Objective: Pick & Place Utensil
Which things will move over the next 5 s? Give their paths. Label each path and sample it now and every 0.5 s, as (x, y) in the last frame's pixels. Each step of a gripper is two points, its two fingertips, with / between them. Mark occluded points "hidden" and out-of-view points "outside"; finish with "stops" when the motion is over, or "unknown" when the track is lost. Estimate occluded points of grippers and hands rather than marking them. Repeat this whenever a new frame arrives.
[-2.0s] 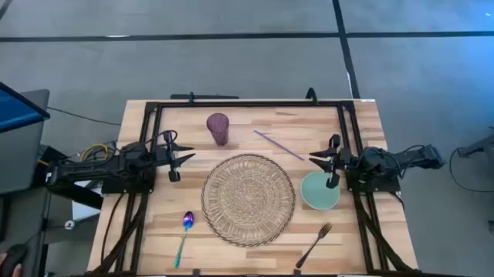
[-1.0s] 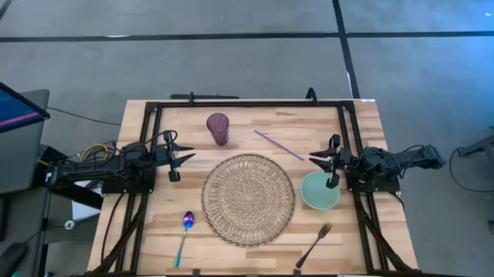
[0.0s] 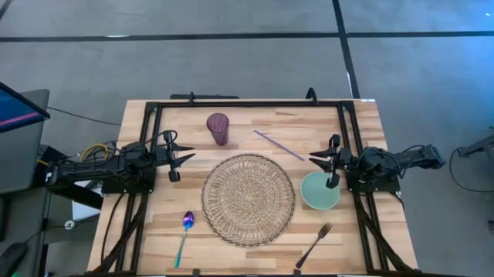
robot's left gripper: (195, 149)/(195, 154) (195, 149)/(195, 154) (195, 149)/(195, 154) (194, 149)/(195, 154) (194, 148)/(195, 153) (196, 150)/(196, 154) (199, 146)/(199, 150) (207, 139)/(208, 144) stops
robot's right gripper: (309, 158)/(309, 154) (309, 158)/(309, 154) (309, 158)/(309, 154) (309, 158)/(309, 154) (309, 158)/(309, 154) (309, 158)/(310, 154) (318, 152)/(318, 148) (291, 167)/(292, 162) (297, 199)/(305, 190) (301, 205)/(309, 198) (304, 202)/(305, 201)

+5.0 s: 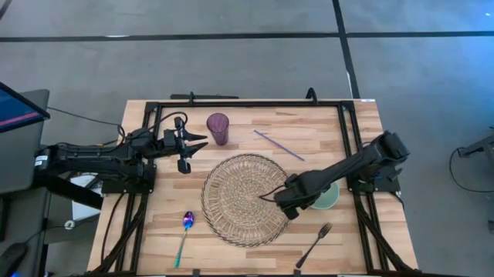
green bowl: (320, 191) (290, 192) (261, 193) (258, 196) (259, 199) stops
robot's right gripper: (304, 202)/(305, 201) (255, 202)/(255, 202) (253, 213)/(253, 213) (262, 215)/(262, 213) (261, 217)/(261, 211) (262, 219)/(262, 213) (272, 199)/(272, 193) (299, 210)/(303, 207) (304, 236)/(309, 235) (303, 257)/(309, 256) (306, 258)/(311, 257)

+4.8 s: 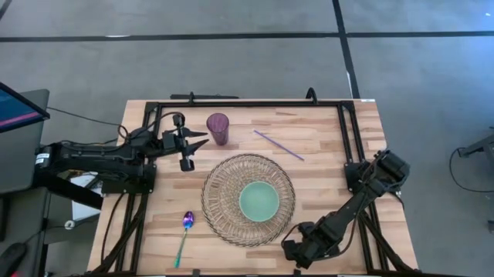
dark metal fork: (315, 244) hidden hidden hidden hidden hidden (299, 235) (299, 230) (298, 229) (298, 229) (294, 228)
robot's right gripper: (305, 259)/(310, 258) (308, 260)/(313, 259) (308, 255)/(313, 255) (305, 255)/(310, 255) (304, 255)/(310, 254) (305, 252)/(310, 252) (299, 248)/(300, 248) (299, 239)/(301, 239) (298, 240)/(304, 238) (296, 230)/(300, 229) (296, 225)/(298, 224)

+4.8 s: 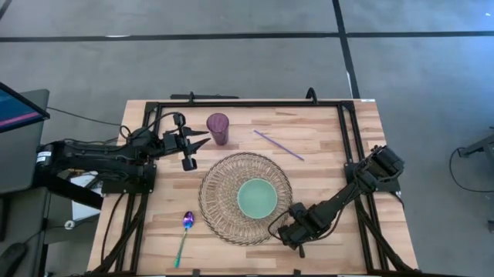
dark metal fork: (298, 229) (288, 226) (279, 222) (271, 217) (267, 212) (263, 208) stops
robot's left gripper: (209, 133)/(210, 138) (209, 132)/(210, 138) (210, 133)/(211, 138) (211, 135)/(213, 140) (219, 151)/(219, 153) (219, 151)/(219, 151) (219, 150)/(219, 151) (219, 148)/(219, 148) (218, 143)/(218, 143) (218, 145)/(218, 145) (215, 168)/(215, 168)
robot's right gripper: (295, 227)/(299, 225) (298, 227)/(299, 227) (282, 225)/(282, 225) (268, 214)/(268, 214) (265, 210)/(265, 210) (259, 207)/(260, 207) (255, 203)/(257, 202) (256, 201)/(256, 201) (259, 189)/(260, 188) (264, 194)/(264, 193) (273, 174)/(274, 173)

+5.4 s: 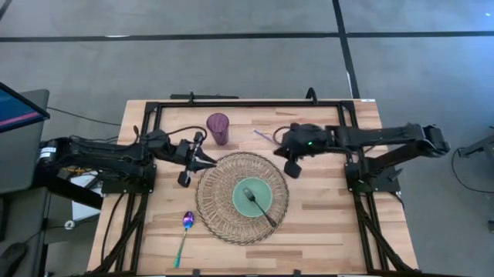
iridescent spoon: (184, 238) (184, 238) (184, 238) (184, 238) (184, 238) (184, 238) (188, 232) (195, 225) (201, 218) (203, 214) (205, 211)
robot's left gripper: (217, 163)/(216, 166) (230, 163)/(229, 172) (226, 170)/(228, 178) (211, 182)/(215, 188) (184, 221)/(190, 225) (179, 242)/(186, 245) (185, 238)/(185, 238) (203, 223)/(203, 223) (202, 223)/(204, 224) (198, 220)/(200, 222) (200, 214)/(202, 215)
robot's right gripper: (273, 154)/(273, 153) (264, 126)/(264, 125) (265, 120)/(265, 119) (266, 126)/(266, 125) (269, 120)/(269, 119) (270, 118)/(270, 117) (269, 116)/(269, 115) (269, 116)/(269, 115) (270, 119)/(270, 118) stops

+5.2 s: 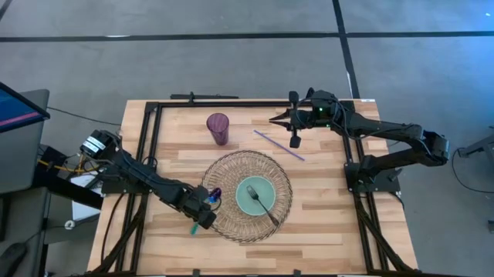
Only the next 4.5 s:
iridescent spoon: (206, 210) (209, 202) (212, 195) (217, 190) (231, 194) (245, 199) (245, 202) (245, 202) (249, 204) (250, 204)
robot's left gripper: (200, 214)/(200, 215) (207, 206)/(207, 206) (212, 200)/(212, 200) (215, 199)/(215, 199) (231, 202)/(231, 202) (241, 204)/(241, 204) (241, 208)/(241, 208) (243, 207)/(243, 207) (246, 208)/(246, 208) (247, 206)/(248, 205)
robot's right gripper: (269, 122)/(269, 121) (269, 122)/(269, 121) (269, 123)/(269, 122) (269, 123)/(269, 122) (268, 128)/(268, 127) (263, 163)/(263, 162) (258, 180)/(258, 180) (255, 188)/(255, 188) stops

